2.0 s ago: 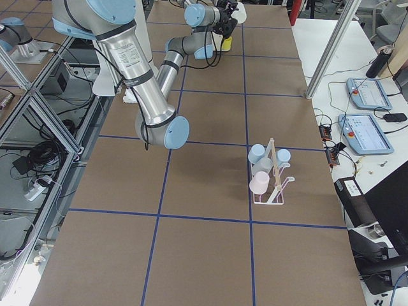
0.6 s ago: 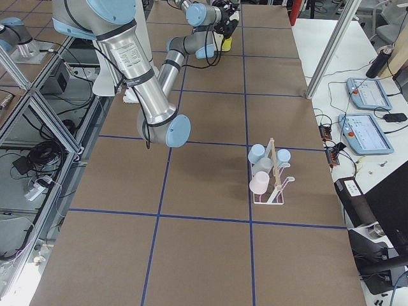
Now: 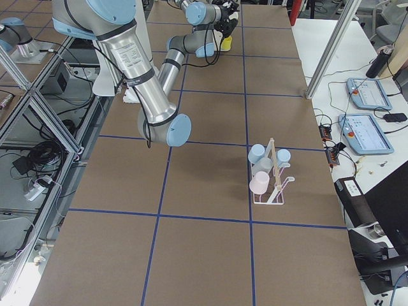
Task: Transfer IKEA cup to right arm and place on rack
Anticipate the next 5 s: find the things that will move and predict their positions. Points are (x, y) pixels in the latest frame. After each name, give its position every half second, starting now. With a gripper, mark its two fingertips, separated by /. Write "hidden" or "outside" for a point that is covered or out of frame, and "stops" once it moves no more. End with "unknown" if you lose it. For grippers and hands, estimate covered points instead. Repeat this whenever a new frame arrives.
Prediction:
white cup: (232, 14) (237, 19) (249, 34) (277, 72) (289, 110) (301, 147) (299, 155) (295, 160) (293, 162) stops
robot's left gripper: (226, 19)/(227, 18) (224, 23)/(230, 11) (231, 28)/(237, 16) stops
robot's right gripper: (238, 11)/(230, 22) (239, 11)/(232, 23) (252, 25)/(244, 37) (282, 67)/(276, 81) (308, 114)/(307, 128) (308, 139)/(311, 152) (303, 152)/(306, 165) (299, 155)/(302, 167) (296, 153)/(299, 166) stops

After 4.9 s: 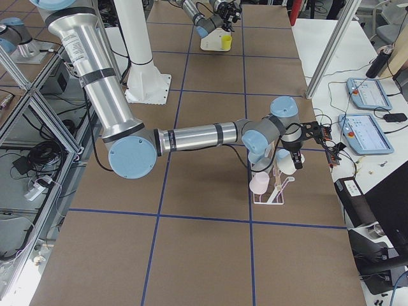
white cup: (291, 163) (290, 163) (290, 164) (289, 164) (288, 166) (286, 169) stops
robot's left gripper: (233, 30)/(238, 18) (233, 29)/(238, 18) (233, 29)/(238, 17) (232, 28)/(237, 16) (232, 27)/(237, 15) (232, 27)/(237, 15) (232, 27)/(237, 15) (235, 23)/(239, 11) (241, 24)/(243, 16) (245, 22)/(245, 21) (238, 25)/(239, 27)
robot's right gripper: (296, 155)/(299, 168) (295, 156)/(298, 168) (294, 156)/(297, 168) (294, 156)/(297, 168) (293, 156)/(297, 168) (294, 158)/(297, 169) (293, 154)/(297, 171) (295, 139)/(298, 155) (285, 110)/(285, 127) (278, 96)/(276, 112) (275, 93)/(273, 108)

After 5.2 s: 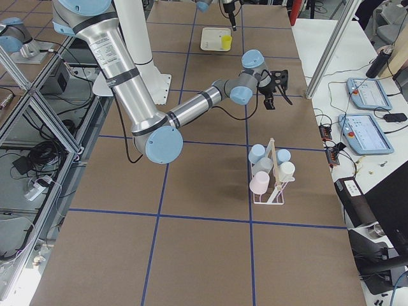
yellow cup: (226, 43) (226, 43) (226, 43) (228, 38) (231, 30) (230, 35) (227, 42) (227, 41) (231, 31) (234, 21) (237, 14)
robot's left gripper: (233, 28)/(234, 31) (228, 33)/(229, 37) (225, 37)/(226, 40) (225, 37)/(225, 37) (229, 27)/(229, 27) (233, 25)/(233, 25) (226, 40)/(226, 40) (226, 46)/(227, 46) (227, 38)/(227, 38) (232, 26)/(232, 25) (233, 23)/(233, 23)
robot's right gripper: (274, 93)/(273, 108) (274, 93)/(273, 109) (274, 93)/(272, 109) (274, 93)/(272, 108) (273, 92)/(272, 107) (273, 89)/(272, 105) (266, 72)/(263, 89) (256, 53)/(250, 71) (249, 39)/(242, 58) (245, 27)/(236, 46) (243, 18)/(233, 37)

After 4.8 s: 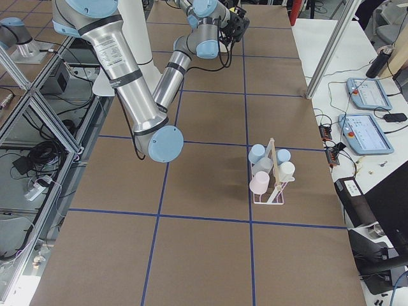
yellow cup: (236, 15) (239, 13) (240, 13) (240, 14) (240, 15) (240, 16) (240, 15) (240, 15) (240, 15) (242, 17) (246, 20)
robot's left gripper: (232, 24)/(232, 23) (234, 19)/(235, 19) (236, 20)/(236, 20) (236, 20)/(236, 20) (235, 20)/(235, 19) (235, 21)/(235, 21) (234, 21)/(234, 20) (234, 20)/(234, 20) (234, 20)/(234, 19) (231, 23)/(236, 14) (231, 27)/(237, 14)
robot's right gripper: (244, 20)/(233, 39) (244, 18)/(232, 36) (244, 16)/(232, 33) (246, 14)/(232, 30) (246, 14)/(233, 29) (248, 11)/(234, 26) (248, 11)/(234, 26) (248, 12)/(235, 26) (247, 12)/(236, 25) (247, 13)/(237, 23) (250, 14)/(240, 25)

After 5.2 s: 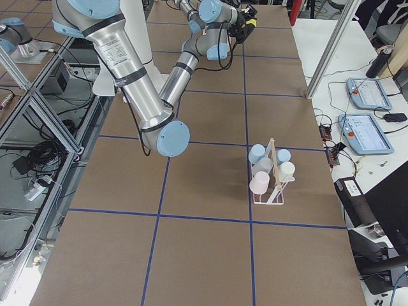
yellow cup: (247, 21) (271, 57) (292, 94) (305, 131) (303, 149) (306, 162) (306, 171) (303, 175) (300, 178) (298, 178) (297, 179)
robot's right gripper: (256, 19)/(246, 31) (277, 49)/(270, 62) (301, 84)/(298, 97) (312, 125)/(313, 137) (309, 148)/(312, 161) (311, 159)/(314, 172) (312, 163)/(314, 177) (308, 170)/(310, 183) (306, 170)/(308, 183) (304, 170)/(306, 183) (303, 170)/(305, 184)

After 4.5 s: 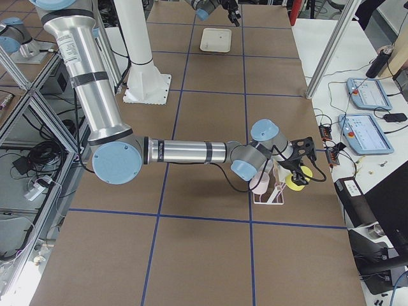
yellow cup: (298, 178) (297, 179) (295, 180) (293, 182) (291, 184) stops
robot's left gripper: (238, 25)/(239, 18) (238, 25)/(239, 17) (238, 24)/(238, 17) (237, 24)/(238, 16) (237, 23)/(238, 16) (241, 22)/(241, 17) (243, 8)/(240, 9) outside outside outside outside
robot's right gripper: (304, 170)/(306, 183) (303, 170)/(304, 184) (301, 171)/(302, 184) (300, 171)/(301, 185) (297, 168)/(300, 187) (296, 159)/(300, 178) (292, 165)/(300, 186) (261, 170)/(267, 191) (234, 177)/(236, 199) (222, 184)/(223, 206) (222, 182)/(224, 203)

